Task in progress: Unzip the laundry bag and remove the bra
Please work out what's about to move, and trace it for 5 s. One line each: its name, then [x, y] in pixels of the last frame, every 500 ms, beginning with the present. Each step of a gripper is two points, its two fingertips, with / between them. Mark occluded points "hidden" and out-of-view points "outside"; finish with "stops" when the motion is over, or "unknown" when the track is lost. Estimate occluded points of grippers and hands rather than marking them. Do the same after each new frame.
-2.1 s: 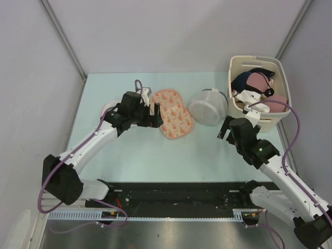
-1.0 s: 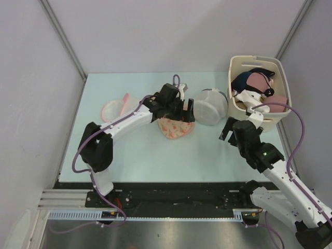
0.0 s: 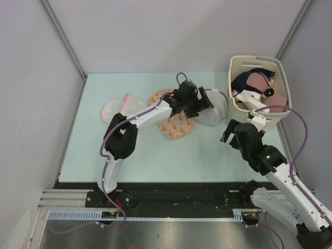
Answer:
white mesh laundry bag with grey zipper: [208, 107] [209, 106] [209, 106] [208, 106] [208, 106] [208, 106] [208, 106] [209, 107] [186, 80] hidden [190, 117]
robot's left gripper: [199, 115]/[213, 107] [202, 110]/[214, 99] [193, 119]/[193, 119] [187, 98]/[202, 98] [193, 99]/[206, 106] [192, 100]/[201, 104] [194, 101]/[203, 105] [198, 105]/[199, 105] [191, 78]/[191, 78] [193, 107]/[205, 120] [180, 105]/[195, 116]
robot's right gripper: [225, 133]/[243, 140] [221, 134]/[240, 141] [223, 133]/[241, 140] [222, 132]/[240, 139] [229, 134]/[247, 142] [229, 135]/[247, 143] [224, 135]/[242, 143] [222, 134]/[240, 142] [225, 133]/[243, 141] [233, 133]/[250, 143] [229, 133]/[246, 142]

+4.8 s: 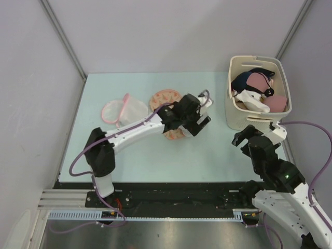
white mesh laundry bag with grey zipper: [190, 118] [190, 117] [190, 117] [199, 120] [202, 123] [205, 125] [189, 125] [188, 142] [198, 126] [192, 106] [189, 107]
robot's left gripper: [186, 115]/[199, 128] [167, 103]/[181, 112] [154, 110]/[168, 112] [157, 117]/[170, 119] [172, 126]/[184, 127] [170, 116]/[183, 116] [157, 115]/[171, 115] [148, 111]/[161, 110] [148, 111]/[162, 111] [148, 111]/[162, 111] [145, 111]/[159, 110]
robot's right gripper: [237, 134]/[254, 144] [208, 127]/[225, 133] [181, 110]/[199, 114] [199, 115]/[217, 121] [204, 119]/[221, 126] [202, 126]/[219, 126] [202, 121]/[202, 121] [201, 137]/[201, 137] [211, 124]/[211, 124] [194, 108]/[194, 108] [185, 104]/[185, 104]

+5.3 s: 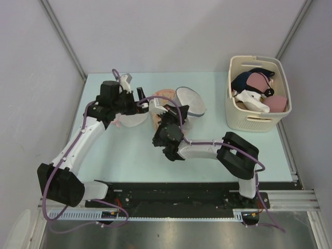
white mesh laundry bag with grey zipper: [188, 107] [204, 122] [211, 128] [211, 128] [211, 128] [211, 128] [211, 128] [211, 128] [211, 128] [197, 124] [195, 122]
robot's left gripper: [137, 109]/[152, 107] [131, 107]/[146, 103] [134, 107]/[149, 104] [134, 104]/[148, 101] [135, 104]/[149, 100] [137, 104]/[151, 101] [139, 105]/[153, 102] [145, 108]/[158, 105] [151, 114]/[164, 113] [151, 115]/[164, 115] [151, 117]/[164, 117]
robot's right gripper: [188, 105]/[188, 105] [208, 111]/[214, 109] [188, 108]/[199, 102] [171, 78]/[192, 76] [162, 79]/[183, 75] [186, 79]/[212, 82] [167, 83]/[190, 80] [198, 98]/[217, 98] [214, 126]/[218, 125] [206, 124]/[206, 124] [204, 122]/[209, 130]

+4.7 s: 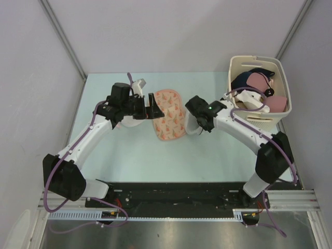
white mesh laundry bag with grey zipper: [197, 121] [193, 122] [196, 123] [198, 123] [193, 114] [187, 109] [186, 116] [188, 114] [190, 116] [200, 132] [205, 140]
robot's left gripper: [150, 115]/[164, 115] [154, 119]/[168, 121] [170, 131]/[184, 137] [182, 135]/[198, 137] [200, 123]/[200, 123] [180, 103]/[180, 103] [186, 109]/[186, 109] [185, 109]/[185, 109] [183, 112]/[183, 112] [170, 119]/[182, 119] [184, 134]/[194, 148]
robot's right gripper: [207, 124]/[207, 124] [198, 117]/[212, 128] [214, 118]/[233, 125] [232, 121]/[251, 130] [236, 126]/[254, 135] [218, 128]/[233, 133] [208, 117]/[218, 127] [203, 116]/[206, 126] [205, 115]/[205, 115] [208, 122]/[208, 122] [209, 128]/[209, 128]

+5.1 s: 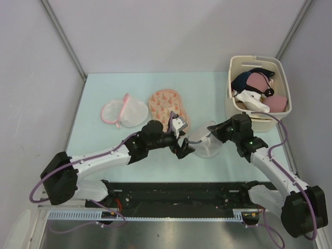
white mesh laundry bag with grey zipper: [205, 140] [205, 140] [206, 139] [208, 144] [208, 146] stops
robot's left gripper: [185, 134]/[195, 149] [198, 137]/[205, 150] [203, 139]/[204, 140] [205, 141]/[205, 141] [204, 144]/[204, 144] stops
robot's right gripper: [209, 128]/[209, 128] [208, 127]/[208, 127] [209, 127]/[209, 127] [213, 127]/[217, 131] [210, 143]/[212, 143] [208, 144]/[209, 145] [209, 144]/[212, 144] [210, 141]/[216, 141] [205, 142]/[209, 142] [208, 142]/[210, 142] [209, 142]/[209, 142]

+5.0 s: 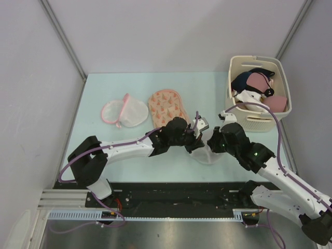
white mesh laundry bag with grey zipper: [207, 147] [207, 147] [207, 148] [206, 148] [206, 148] [208, 151] [208, 152] [208, 154] [212, 158] [211, 154] [222, 148]
robot's left gripper: [204, 145]/[204, 145] [204, 146]/[204, 146] [203, 146]/[203, 146] [203, 146]/[203, 146] [203, 146]/[203, 146] [204, 145]/[204, 145] [202, 136]/[208, 151] [218, 136]/[222, 148] [220, 143]/[220, 143] [206, 141]/[206, 141] [204, 131]/[205, 141]
robot's right gripper: [209, 142]/[209, 142] [215, 140]/[215, 140] [217, 139]/[221, 139] [204, 147]/[208, 146] [207, 145]/[207, 145] [225, 140]/[225, 140] [223, 143]/[223, 143] [222, 144]/[222, 144] [224, 144]/[224, 144] [227, 140]/[227, 140] [230, 135]/[230, 135]

